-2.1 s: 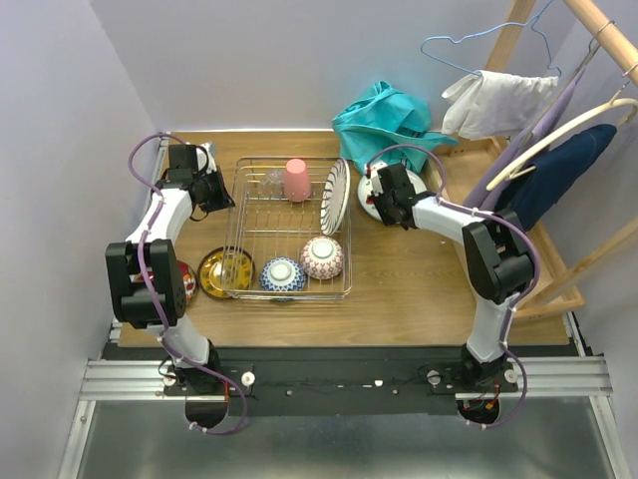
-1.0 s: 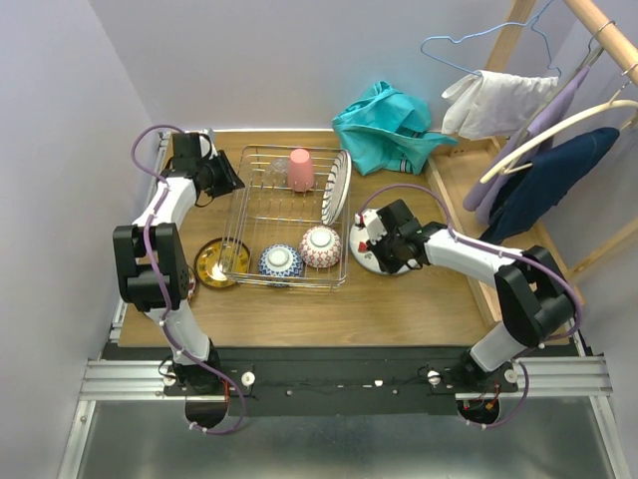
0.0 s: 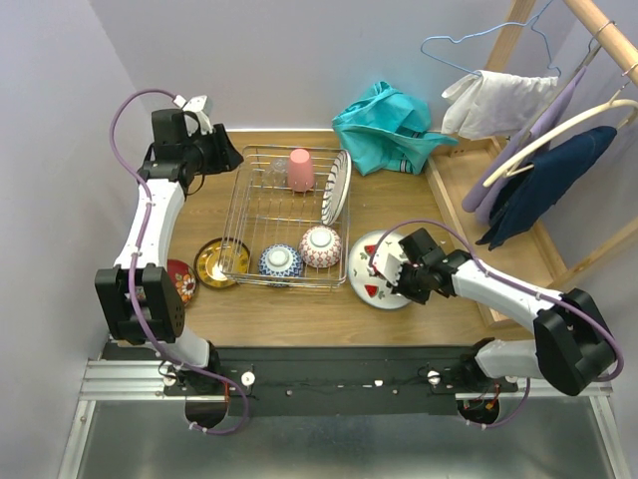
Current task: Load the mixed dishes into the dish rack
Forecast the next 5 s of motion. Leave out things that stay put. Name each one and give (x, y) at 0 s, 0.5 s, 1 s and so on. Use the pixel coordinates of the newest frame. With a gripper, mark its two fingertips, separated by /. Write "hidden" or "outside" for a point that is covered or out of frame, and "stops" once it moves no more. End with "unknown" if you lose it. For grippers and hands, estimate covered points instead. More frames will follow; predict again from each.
white watermelon-pattern plate: (386, 269) (385, 275) (385, 276) (385, 276) (388, 281) (397, 284) (400, 281) (401, 273) (397, 273) (389, 273) (389, 273)
robot's left gripper: (227, 159)/(242, 158) (258, 176)/(271, 181) (303, 229)/(310, 244) (308, 235)/(313, 251) (311, 231)/(318, 247) (338, 212)/(343, 230) (366, 237)/(367, 256) (379, 233)/(380, 248) (381, 241)/(381, 241) (380, 238)/(380, 238) (380, 236)/(380, 236)
robot's right gripper: (407, 297)/(407, 297) (410, 287)/(414, 277) (402, 253)/(416, 241) (405, 263)/(411, 256) (410, 258)/(410, 258) (421, 245)/(421, 245) (421, 243)/(421, 243) (420, 238)/(420, 238) (411, 244)/(417, 231) (407, 252)/(411, 243) (409, 246)/(409, 246)

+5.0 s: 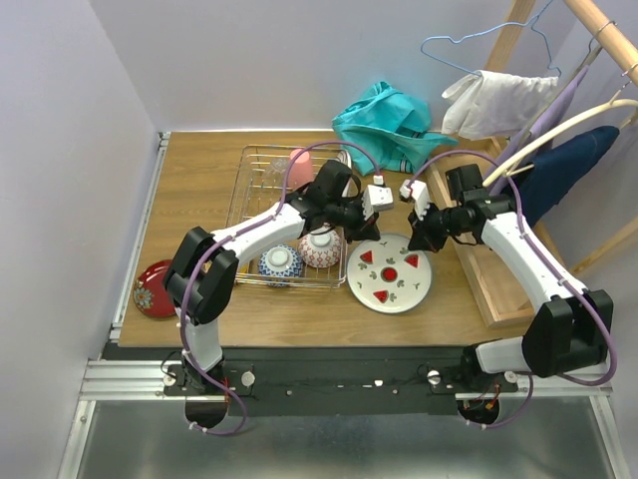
white watermelon-pattern plate: (389, 273) (392, 267) (395, 260) (388, 247) (382, 239) (372, 229) (342, 213) (335, 168) hidden hidden hidden
wire dish rack: (289, 217) (289, 217) (289, 217) (286, 217) (285, 218) (285, 218) (287, 218) (315, 219) (329, 220) stops
pink cup: (300, 171) hidden hidden (299, 171) (299, 171) (299, 171) (299, 171) (308, 172) (316, 171) stops
clear drinking glass: (277, 172) hidden hidden (275, 172) (275, 172) (275, 172) (276, 172) (286, 175) (293, 177) stops
black-and-white striped plate: (337, 188) (337, 188) (337, 188) (334, 189) (334, 190) (334, 190) (335, 190) (352, 184) hidden hidden (368, 177)
blue patterned bowl: (280, 264) (280, 264) (280, 264) (277, 264) (276, 264) (276, 264) (278, 264) (312, 265) (332, 265) (338, 265) (338, 265)
red-and-white patterned bowl: (320, 247) (320, 247) (320, 247) (317, 248) (316, 249) (316, 249) (318, 248) (347, 242) (362, 238) stops
navy cloth on cream hanger: (551, 178) (551, 177) (551, 176) (542, 182) (532, 190) (523, 195) (513, 186) (534, 188) (546, 178) (549, 173) (541, 175)
purple cloth on grey hanger: (521, 152) (522, 151) (523, 150) (523, 148) (532, 143) (540, 139) (545, 142) (534, 142) (532, 140) (528, 143) (517, 147)
robot's left gripper: (380, 236)/(380, 236) (382, 231)/(382, 232) (368, 188)/(375, 206) (232, 163)/(232, 163) (224, 200)/(224, 200) (211, 217)/(211, 217) (223, 232)/(223, 232) (252, 242)/(252, 242) (277, 254)/(277, 254) (276, 254)/(280, 256) (249, 247)/(259, 250)
robot's right gripper: (409, 246)/(409, 246) (412, 242)/(412, 242) (420, 237)/(420, 237) (410, 222)/(410, 222) (408, 203)/(408, 203) (402, 206)/(402, 206) (371, 189)/(371, 189) (364, 153)/(364, 153) (363, 133)/(363, 133) (371, 142)/(371, 142) (363, 154)/(363, 154)

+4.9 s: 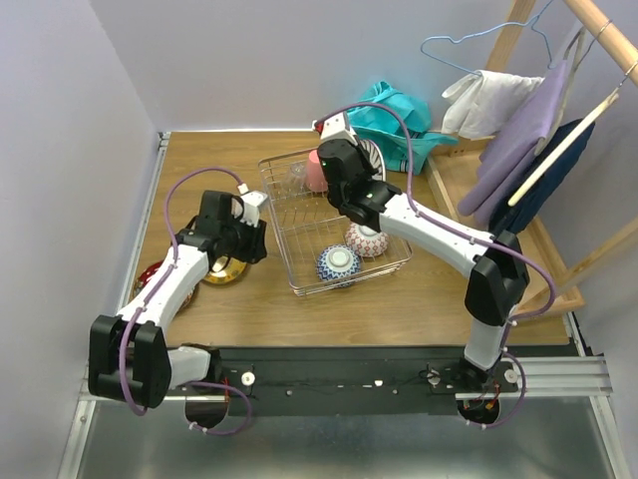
yellow patterned plate: (220, 259) (220, 259) (220, 259) (222, 261) (223, 262) (224, 261) (225, 246) (236, 229) (243, 221) (259, 184) (346, 143)
robot's left gripper: (257, 249)/(266, 254) (229, 230)/(243, 234) (209, 229)/(223, 234) (197, 232)/(210, 240) (204, 245)/(209, 249) (205, 242)/(205, 242) (206, 224)/(206, 224) (215, 208)/(215, 208) (219, 201)/(219, 201) (199, 170)/(227, 188) (189, 143)/(222, 153)
robot's right gripper: (365, 151)/(365, 151) (362, 164)/(362, 164) (355, 170)/(367, 166) (327, 181)/(350, 165) (318, 199)/(340, 178) (306, 207)/(323, 185) (280, 222)/(288, 200) (267, 225)/(271, 207) (262, 218)/(263, 217) (283, 183)/(283, 183) (364, 153)/(364, 153)

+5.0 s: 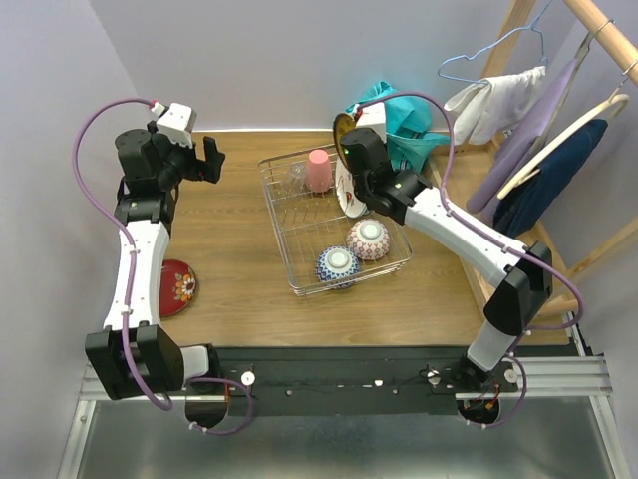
yellow patterned plate: (346, 143) hidden hidden hidden (339, 191) (339, 191) (339, 191) hidden (339, 191) stops
red floral plate: (164, 288) (164, 288) (164, 288) (164, 288) (164, 288) (164, 288) (164, 288) (164, 288) (164, 289) (174, 295) (193, 239)
robot's left gripper: (190, 144)/(223, 153) (194, 154)/(226, 162) (195, 166)/(226, 174) (196, 172)/(227, 181) (198, 174)/(228, 183) (189, 202)/(212, 218) (160, 237)/(173, 256) (163, 245)/(167, 263) (174, 263)/(175, 274) (178, 270)/(178, 271) (182, 215)/(182, 215)
robot's right gripper: (370, 155)/(370, 155) (368, 167)/(368, 167) (360, 180)/(360, 180) (357, 194)/(357, 194) (346, 200)/(357, 199) (349, 194)/(363, 192) (323, 209)/(341, 198) (315, 228)/(334, 210) (313, 216)/(333, 198) (314, 214)/(333, 196) (290, 192)/(308, 178)

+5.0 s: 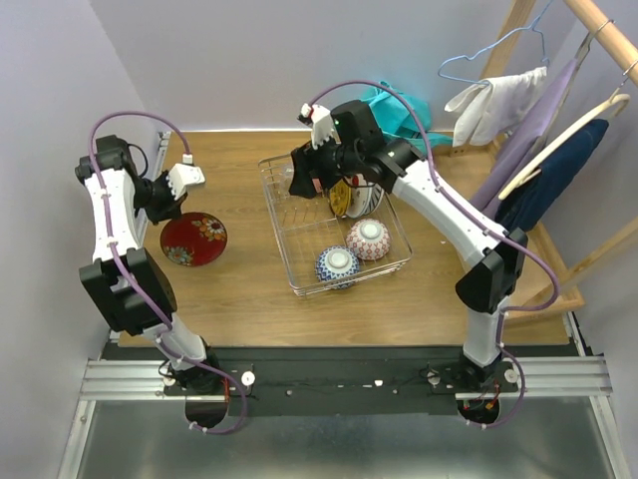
red floral plate: (193, 239) (209, 223) (214, 224) (226, 217) (247, 182) (268, 147) hidden hidden hidden hidden hidden
robot's left gripper: (182, 215)/(182, 215) (195, 199)/(195, 199) (200, 200)/(200, 200) (212, 196)/(212, 196) (202, 188)/(213, 199) (178, 143)/(208, 159) (183, 162)/(214, 175) (182, 168)/(213, 181) (185, 173)/(215, 186) (187, 178)/(217, 191) (188, 181)/(218, 194)
robot's right gripper: (290, 192)/(308, 178) (260, 202)/(269, 191) (243, 230)/(248, 215) (226, 210)/(230, 198) (232, 208)/(232, 208) (287, 144)/(287, 144) (342, 162)/(342, 162) (354, 165)/(354, 165) (347, 176)/(347, 176) (344, 183)/(344, 183) (343, 187)/(343, 187)

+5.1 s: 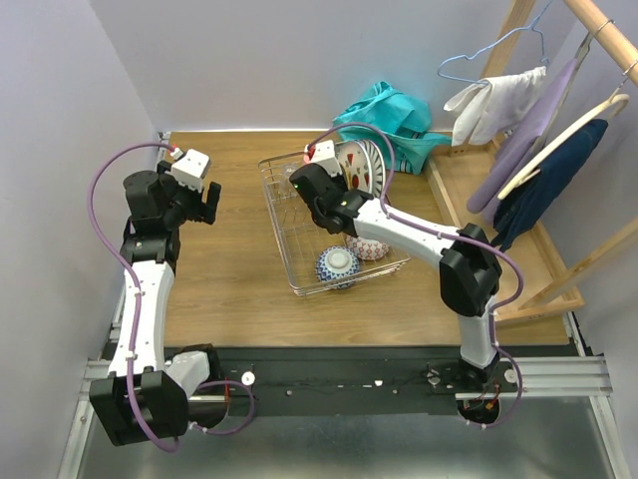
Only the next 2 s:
robot's left gripper: (188, 182)/(218, 195) (189, 183)/(219, 196) (191, 183)/(222, 196) (195, 180)/(227, 188) (203, 189)/(232, 187)
robot's right gripper: (343, 188)/(343, 188) (339, 190)/(344, 189) (339, 191)/(352, 187) (341, 211)/(371, 195) (349, 211)/(381, 194)

